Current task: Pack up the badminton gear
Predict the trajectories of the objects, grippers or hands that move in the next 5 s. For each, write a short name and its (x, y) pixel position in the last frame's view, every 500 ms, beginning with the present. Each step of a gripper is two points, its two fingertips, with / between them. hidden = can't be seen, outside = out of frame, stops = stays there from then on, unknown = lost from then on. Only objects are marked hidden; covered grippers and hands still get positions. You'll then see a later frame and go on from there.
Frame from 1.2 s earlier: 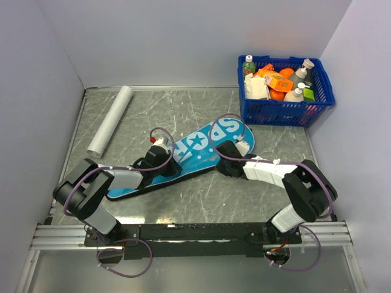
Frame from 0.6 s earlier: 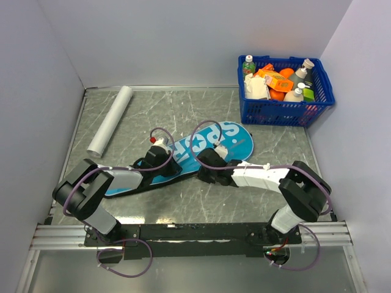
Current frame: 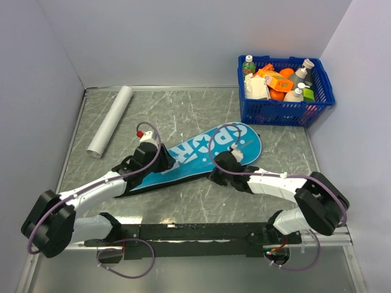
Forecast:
blue SPORT racket bag: (197, 156) (199, 157) (201, 158) (202, 158) (204, 162) (207, 170) (217, 169) (222, 170) (226, 170) stops
robot's left gripper: (166, 162)/(175, 160) (143, 170)/(161, 166) (145, 170)/(159, 167) (149, 171)/(162, 168) (156, 175)/(168, 174) (168, 184)/(179, 185) (165, 186)/(179, 188) (176, 195)/(185, 198) (185, 193)/(188, 194) stops
robot's right gripper: (208, 177)/(208, 177) (217, 174)/(217, 174) (215, 176)/(215, 176) (178, 186)/(178, 186) (169, 196)/(169, 196) (178, 207)/(178, 207) (209, 206)/(209, 206) (212, 208)/(212, 208) (187, 221)/(187, 221) (175, 225)/(175, 225) (176, 229)/(176, 229)

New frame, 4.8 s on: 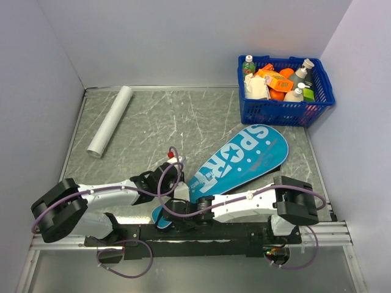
blue SPORT racket bag: (227, 170) (228, 172) (229, 174) (230, 175) (232, 175) (233, 177) (233, 177) (228, 171) (226, 169) (224, 162) (224, 144)
robot's left gripper: (186, 192)/(188, 193) (184, 189)/(198, 196) (204, 185)/(215, 192) (209, 180)/(219, 188) (219, 184)/(226, 189) (222, 184)/(229, 189) (222, 185)/(228, 189) (209, 171)/(216, 175) (194, 141)/(204, 143) (175, 138)/(188, 140) (159, 145)/(175, 146)
robot's right gripper: (175, 225)/(175, 225) (172, 235)/(172, 235) (181, 237)/(181, 237) (187, 237)/(187, 237) (182, 239)/(182, 239) (169, 245)/(169, 245) (158, 248)/(166, 239) (179, 220)/(191, 210) (203, 220)/(217, 214) (190, 195)/(204, 192) (182, 160)/(198, 159)

